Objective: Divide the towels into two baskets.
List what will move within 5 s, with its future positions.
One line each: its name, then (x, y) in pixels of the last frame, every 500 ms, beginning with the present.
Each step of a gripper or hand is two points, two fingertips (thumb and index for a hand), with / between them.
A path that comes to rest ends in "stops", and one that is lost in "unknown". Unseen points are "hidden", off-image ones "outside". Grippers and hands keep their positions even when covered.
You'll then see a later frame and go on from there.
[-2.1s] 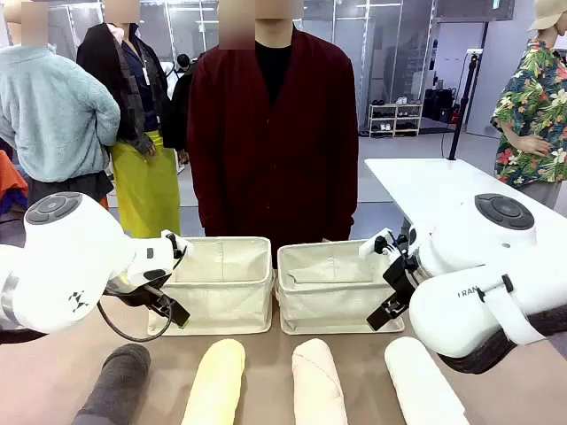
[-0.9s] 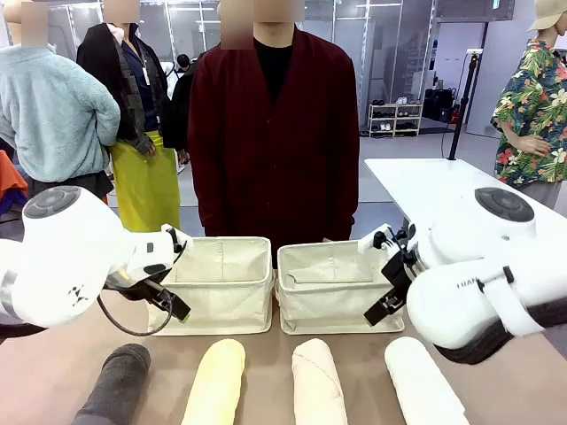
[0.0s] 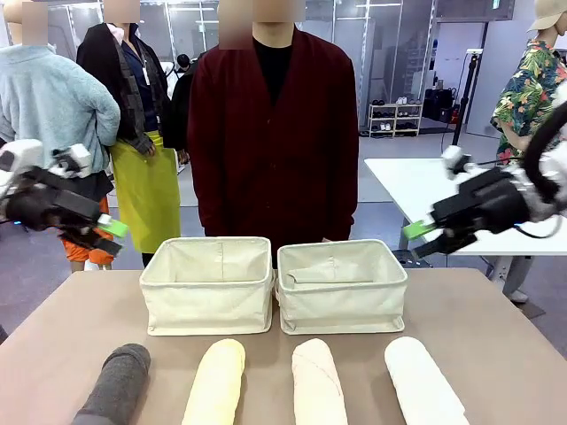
hand on the left: outside outside outside outside (226, 213)/(218, 227) (228, 218)/(218, 236) (224, 220)/(213, 241) (215, 219)/(206, 240) (215, 220)/(206, 241) (214, 219)/(204, 240) (214, 217)/(203, 238)
robot's left gripper: (127, 235)/(124, 250) (24, 235)/(34, 263) outside outside outside outside outside (29, 250)/(19, 272) (96, 320)/(63, 328) (107, 351)/(71, 354) (121, 365)/(85, 369)
robot's right gripper: (415, 255)/(407, 234) (540, 253)/(550, 216) outside stops

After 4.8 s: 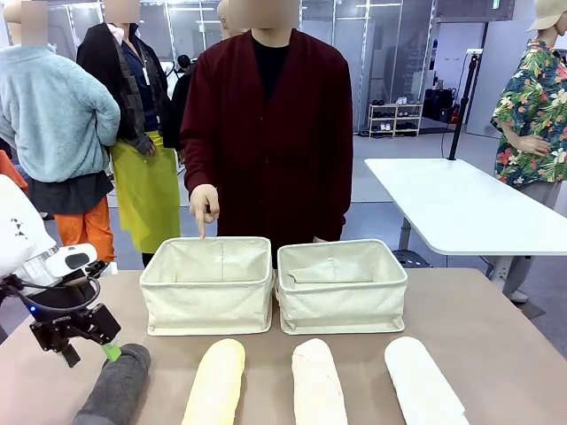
dark gray rolled towel: (114, 390) (114, 390) (110, 388) (106, 386) (74, 386) (65, 386) (98, 349) (140, 303) (182, 256) (200, 266) (204, 293)
hand on the left: (213, 218)/(202, 239) (215, 216)/(204, 236) (214, 215)/(203, 235) (214, 214)/(201, 234) (214, 213)/(201, 234) (213, 213)/(200, 234) (215, 215)/(204, 235) (218, 218)/(210, 236) (222, 220)/(215, 237) (238, 235)/(228, 250) outside
robot's left gripper: (115, 359)/(78, 363) (130, 374)/(94, 378) (130, 389)/(120, 390) (136, 380)/(119, 380) (104, 377)/(95, 365) (97, 382)/(91, 369) (113, 336)/(112, 319) (181, 264)/(184, 250) (201, 254)/(209, 243) (211, 271)/(219, 260) (211, 284)/(223, 267)

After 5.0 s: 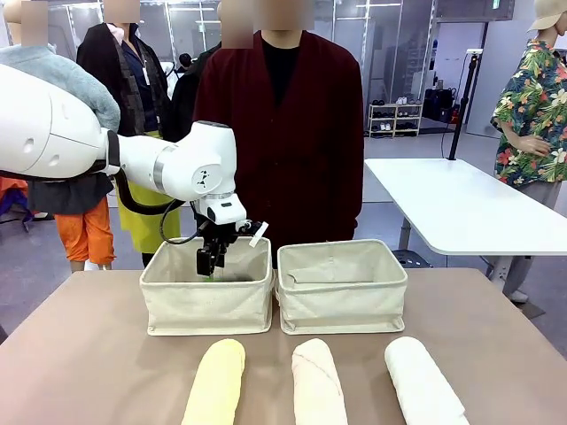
hand on the right: outside outside outside outside outside outside outside (313, 246)/(322, 259) (326, 241)/(336, 257) (340, 235)/(351, 254) (340, 233)/(353, 253)
robot's left gripper: (211, 284)/(223, 267) (213, 274)/(220, 253) (214, 279)/(221, 257) (216, 276)/(222, 255) (195, 223)/(195, 214) (82, 235)/(88, 246) outside outside stops

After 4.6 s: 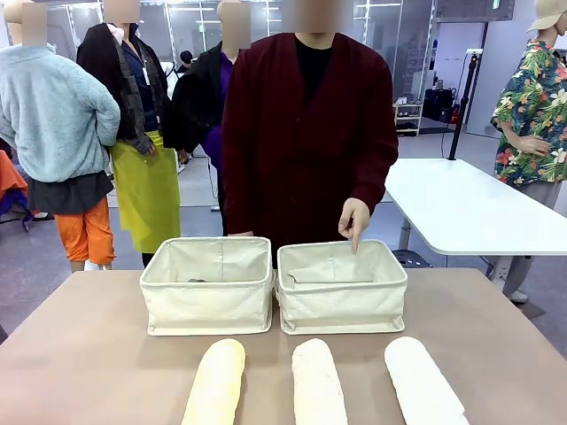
white rolled towel: (424, 387) (424, 387) (424, 387) (424, 387) (420, 389) (417, 391) (419, 390) (441, 379) (469, 362) (461, 354) (442, 324)
hand on the right: (343, 234)/(354, 253) (339, 233)/(352, 254) (336, 232)/(351, 254) (333, 231)/(348, 254) (330, 229)/(346, 252) stops
robot's right gripper: outside outside (493, 331)/(461, 303) (454, 345)/(416, 324) (438, 366)/(398, 352) (406, 381)/(395, 379) (405, 373)/(397, 371) (412, 355)/(396, 355) (404, 344)/(399, 356) (401, 348)/(398, 361) (389, 325)/(389, 339)

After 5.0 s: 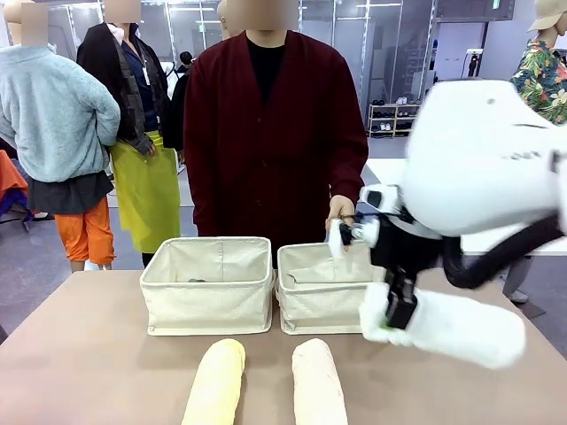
white rolled towel: (442, 324) (401, 297) (359, 269) (343, 269) (330, 282) (330, 290) stops
robot's right gripper: (389, 325)/(389, 339) (330, 260)/(332, 270) (311, 250)/(313, 259) (315, 267)/(318, 282) (313, 262)/(318, 284) (314, 254)/(319, 278) (313, 257)/(318, 281) (320, 251)/(326, 276) (370, 245)/(369, 271) (471, 273)/(474, 277) (560, 317)/outside

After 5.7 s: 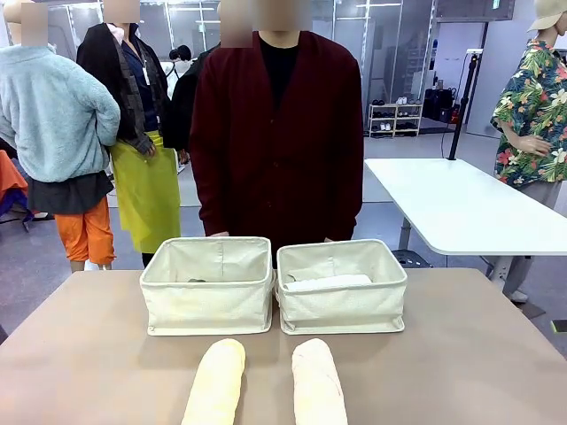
yellow rolled towel: (215, 387) (215, 387) (215, 387) (215, 387) (215, 387) (215, 387) (215, 387) (218, 388) (226, 392) (214, 380) (196, 365)
hand on the left: (228, 247)/(218, 259) (224, 239)/(213, 256) (220, 230)/(207, 253) (221, 230)/(209, 253) (216, 228)/(205, 251) (209, 227)/(200, 250) (206, 229)/(197, 253) stops
robot's left gripper: outside outside outside (92, 296)/(82, 329) (162, 309)/(134, 333) (196, 345)/(164, 362) (220, 366)/(187, 383) (239, 374)/(207, 392) (241, 396)/(237, 398) (247, 387)/(232, 393) (228, 352)/(215, 352)

